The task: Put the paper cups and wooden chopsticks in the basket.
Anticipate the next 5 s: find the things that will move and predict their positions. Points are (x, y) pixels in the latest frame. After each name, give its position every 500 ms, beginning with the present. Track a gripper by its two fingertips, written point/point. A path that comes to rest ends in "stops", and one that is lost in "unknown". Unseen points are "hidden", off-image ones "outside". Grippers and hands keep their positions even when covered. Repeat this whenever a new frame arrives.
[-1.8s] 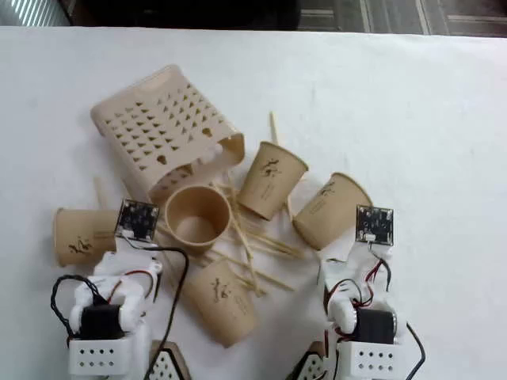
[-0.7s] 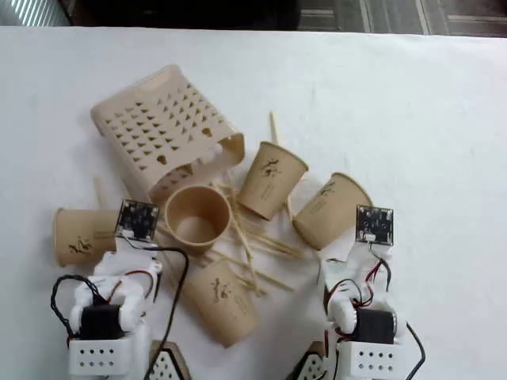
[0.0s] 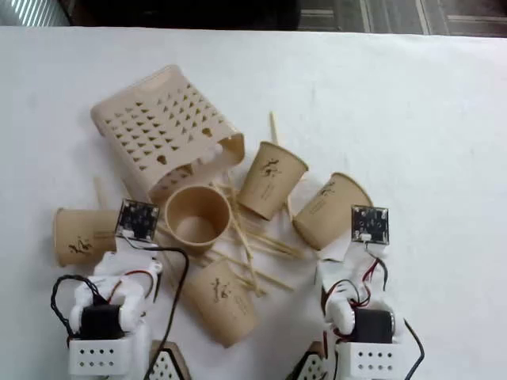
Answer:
beige perforated basket: (168, 136) (168, 136) (168, 136) (168, 136) (168, 136) (157, 131) (152, 126) (205, 109) (254, 110) (274, 126) (283, 130)
brown paper cup: (271, 180) (271, 180) (271, 180) (271, 180) (271, 180) (271, 180) (271, 180) (271, 180) (271, 184) (271, 190) (271, 196)
wooden chopstick: (283, 178) (283, 178) (283, 178) (283, 178) (283, 178) (283, 178) (283, 178) (283, 178) (287, 193) (294, 215) (295, 222)
left gripper: (132, 257)/(141, 259) (119, 247)/(128, 248) (106, 241)/(116, 242) (99, 241)/(109, 241) stops
right gripper: (353, 256)/(363, 257) (340, 238)/(359, 238) (324, 223)/(347, 215) (281, 198)/(298, 177) (220, 165)/(227, 139) (195, 145)/(198, 127) (190, 121)/(195, 112) (242, 93)/(249, 87) (298, 91)/(305, 88) (331, 107)/(339, 105) (345, 114)/(352, 113)

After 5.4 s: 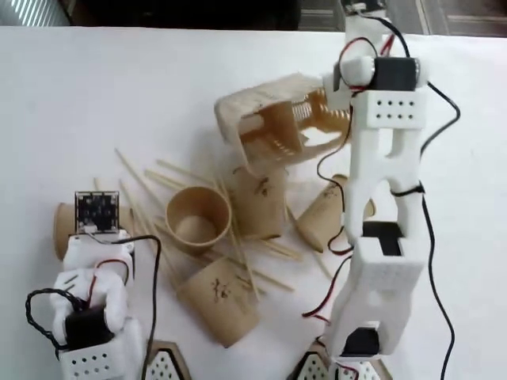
beige perforated basket: (284, 124) (254, 125) (252, 119) (272, 128) (278, 125) (280, 128) (317, 139) (326, 123) (325, 99) (339, 103) (358, 111)
brown paper cup: (260, 202) (255, 204) (254, 204) (255, 205) (251, 206) (257, 206) (277, 212) (301, 212) (326, 211) (333, 208) (341, 203)
brown paper cup: (334, 213) (334, 213) (334, 213) (334, 213) (334, 213) (334, 213) (346, 224) (357, 232) (368, 238) (371, 240) (376, 241)
right gripper: (344, 99)/(351, 98) (316, 99)/(323, 98) (314, 99)/(321, 98) (334, 108)/(341, 108) (340, 106)/(347, 105) (343, 111)/(350, 110) (382, 125)/(390, 126) (385, 119)/(392, 120) (375, 107)/(383, 108) (390, 100)/(398, 102) (415, 97)/(422, 98)

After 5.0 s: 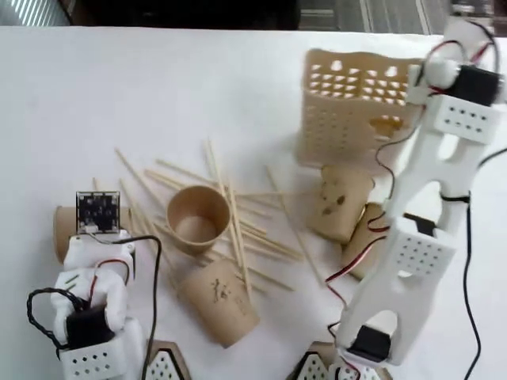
beige perforated basket: (358, 111) (409, 121) (430, 126) (411, 123) (352, 111) (320, 109) (303, 115) stops
brown paper cup: (341, 203) (335, 191) (333, 189) (329, 190) (320, 191) (322, 193) (332, 195) (337, 197) (341, 200) (343, 200) (346, 201)
brown paper cup: (376, 241) (376, 242) (375, 243) (375, 243) (375, 242) (375, 242) (375, 242) (375, 243) (375, 244) (375, 244) (387, 250)
right gripper: (415, 97)/(422, 98) (469, 118)/(476, 120) (489, 127)/(496, 130) (468, 123)/(475, 125) (407, 108)/(414, 109) (373, 107)/(382, 107) (355, 117)/(369, 114) (359, 148)/(378, 145) (369, 184)/(393, 181) (376, 202)/(397, 204) (388, 216)/(402, 221)

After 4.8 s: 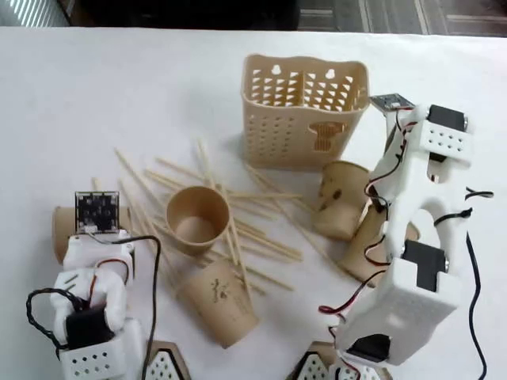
brown paper cup: (343, 200) (350, 203) (355, 205) stops
brown paper cup: (375, 245) (402, 228) (405, 143) (376, 73) (348, 75) (342, 80) (339, 78) (338, 76) (338, 76) (324, 73) (312, 73)
right gripper: (379, 211)/(398, 215) (403, 199)/(414, 202) (411, 128)/(419, 125) (383, 64)/(392, 59) (353, 68)/(362, 62) (349, 79)/(360, 70) (361, 61)/(383, 54) (331, 54)/(361, 44) (332, 63)/(362, 51) (341, 69)/(367, 57) (313, 74)/(335, 60)

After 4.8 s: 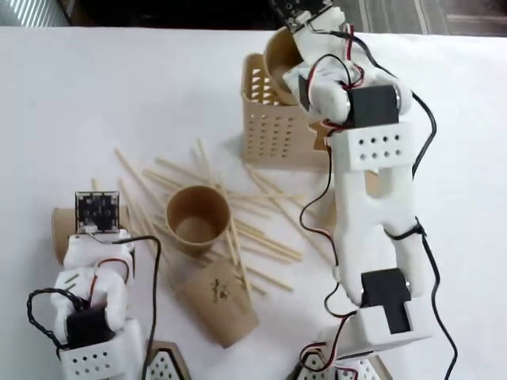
brown paper cup: (303, 70) (324, 77) (336, 83) (335, 86) (334, 90) stops
brown paper cup: (198, 219) (198, 219) (198, 219) (198, 219) (198, 219) (198, 219) (198, 219) (196, 219) (194, 214) (225, 179) (260, 115)
left gripper: (101, 240)/(111, 240) (101, 240)/(111, 240) (101, 240)/(111, 240) (101, 240)/(111, 240) (96, 235)/(110, 233) (77, 216)/(97, 213) (102, 206)/(132, 209) (135, 201)/(171, 209) (161, 203)/(176, 209) (193, 170)/(201, 175) (219, 92)/(229, 101)
right gripper: (299, 71)/(322, 57) (332, 78)/(354, 64) (344, 76)/(366, 63) (326, 60)/(349, 51) (348, 83)/(369, 70) (371, 151)/(392, 140) (384, 192)/(406, 187) (395, 218)/(417, 219) (398, 222)/(421, 224) stops

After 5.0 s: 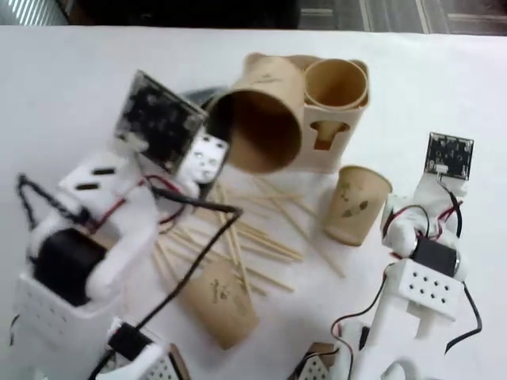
brown paper cup: (260, 115) (330, 102) (334, 97) (335, 74) (335, 82) stops
brown paper cup: (91, 238) (91, 238) (91, 238) (91, 238) (91, 238) (91, 238) (91, 238) (91, 238) (91, 238) (90, 227) (87, 206)
left gripper: (219, 92)/(229, 101) (295, 83)/(303, 90) (312, 91)/(320, 97) (315, 47)/(344, 52) (301, 32)/(334, 36) (226, 52)/(261, 63) (149, 89)/(187, 102) (70, 150)/(112, 161) (47, 192)/(85, 203) (46, 219)/(80, 236) (74, 218)/(97, 235)
right gripper: (398, 222)/(421, 224) (400, 222)/(422, 224) (398, 222)/(421, 224) (398, 222)/(420, 224) (396, 222)/(418, 224) (390, 222)/(412, 224) (385, 223)/(407, 223) (381, 224)/(403, 224) stops

